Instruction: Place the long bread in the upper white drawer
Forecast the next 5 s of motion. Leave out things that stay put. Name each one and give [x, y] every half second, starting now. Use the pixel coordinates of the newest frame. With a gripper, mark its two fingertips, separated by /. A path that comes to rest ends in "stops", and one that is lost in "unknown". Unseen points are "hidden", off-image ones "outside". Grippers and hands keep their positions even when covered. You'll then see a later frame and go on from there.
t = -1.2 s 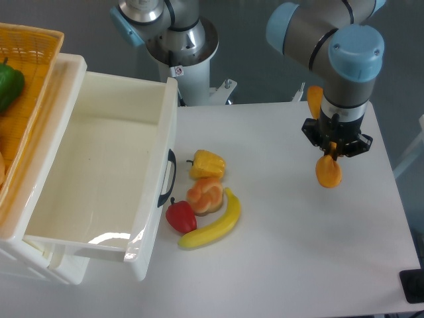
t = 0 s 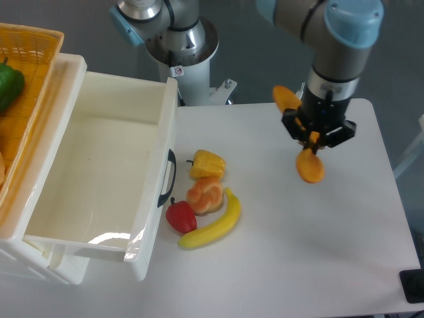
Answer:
long orange bread: [298, 134] [228, 132] [168, 119] [141, 131] [127, 141] [132, 162] [134, 189] stops
gripper: [310, 153]/[309, 153] [243, 150]/[241, 150] [184, 135]/[182, 135] [146, 134]/[142, 134] [139, 166]/[122, 162] [151, 164]/[104, 154] [153, 163]/[106, 153] [221, 160]/[175, 151] [283, 157]/[239, 145] [313, 155]/[273, 138] [331, 147]/[292, 130]

